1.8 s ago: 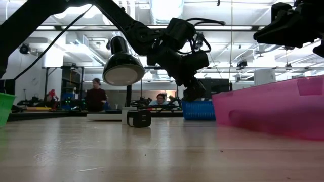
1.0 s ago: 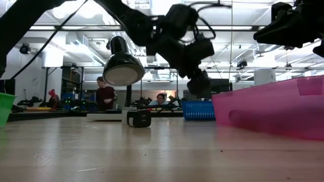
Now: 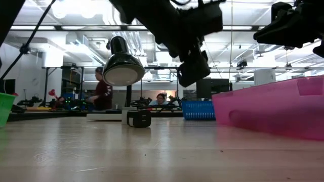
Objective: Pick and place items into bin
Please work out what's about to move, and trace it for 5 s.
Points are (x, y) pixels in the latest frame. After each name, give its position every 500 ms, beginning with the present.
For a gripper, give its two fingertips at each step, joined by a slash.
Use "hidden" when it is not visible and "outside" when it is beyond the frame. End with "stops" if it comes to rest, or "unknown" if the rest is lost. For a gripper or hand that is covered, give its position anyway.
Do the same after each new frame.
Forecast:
robot's left gripper: (202, 60)/(205, 70) (198, 69)/(203, 76) (159, 74)/(162, 76) (136, 88)/(136, 93) (127, 99)/(127, 104) (127, 102)/(127, 106) (128, 101)/(128, 106) (127, 100)/(129, 106) (127, 103)/(129, 109) (124, 111)/(126, 118) (128, 111)/(131, 117)

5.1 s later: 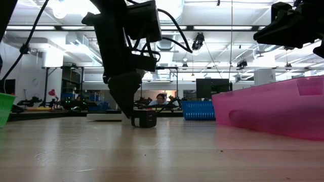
white charger block: (130, 116) (130, 116) (130, 116) (128, 114) (92, 95) (49, 72) (22, 58) hidden hidden hidden hidden
robot's left gripper: (127, 111)/(131, 117) (126, 114)/(129, 122) (128, 115)/(131, 121) (129, 117)/(130, 120) (109, 102)/(109, 102) (67, 67)/(70, 63) (6, 59)/(11, 57) outside outside outside outside

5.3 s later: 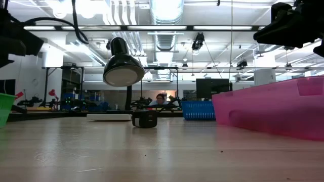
black charger block: (145, 119) (145, 119) (145, 119) (145, 119) (145, 119) (145, 119) (145, 119) (143, 119) (138, 119) stops
robot's left gripper: outside outside/(7, 76) (79, 53)/(85, 49) (158, 19)/(162, 21) (169, 55)/(169, 53) (168, 69)/(165, 70) (165, 90)/(158, 93) (157, 101)/(149, 106) (154, 120)/(143, 127) (146, 119)/(134, 126) (143, 119)/(131, 126)

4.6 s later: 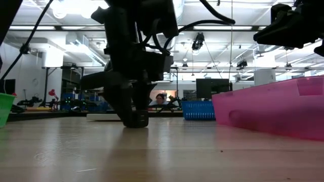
black charger block: (136, 119) (136, 119) (129, 112) (76, 86) hidden hidden hidden hidden hidden hidden hidden
robot's left gripper: (144, 120)/(131, 126) (143, 120)/(132, 125) (130, 115)/(124, 118) (86, 92)/(86, 91) outside outside outside outside outside (102, 80)/(102, 86) (118, 97)/(115, 109)

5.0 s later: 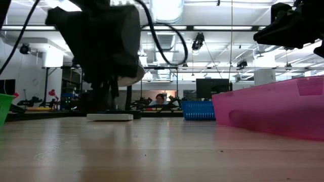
robot's left gripper: (118, 97)/(115, 109) (117, 105)/(114, 117) (115, 110)/(111, 121) (113, 110)/(108, 121) (96, 111)/(91, 123) (92, 113)/(88, 123) (94, 112)/(92, 121) (97, 115)/(95, 124) (98, 120)/(98, 121) (95, 124)/(95, 125) (99, 124)/(99, 125)

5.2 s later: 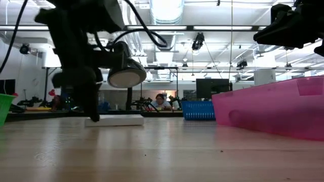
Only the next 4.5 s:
flat white box: (114, 120) (104, 123) stops
robot's left gripper: (95, 123)/(95, 123) (82, 115)/(82, 115) (85, 94)/(85, 93) (73, 82)/(73, 82) (54, 88)/(54, 88) (57, 98)/(56, 99) (68, 105)/(67, 105) (78, 117)/(78, 117) (85, 112)/(85, 112) (86, 112)/(85, 112)
robot's right gripper: (255, 41)/(253, 40) (255, 41)/(253, 40) (271, 20)/(265, 20) (220, 33)/(214, 29) (176, 54)/(166, 43) (143, 112)/(135, 101) (145, 127)/(136, 115) (140, 123)/(130, 112) (138, 121)/(129, 110) (137, 120)/(127, 110)

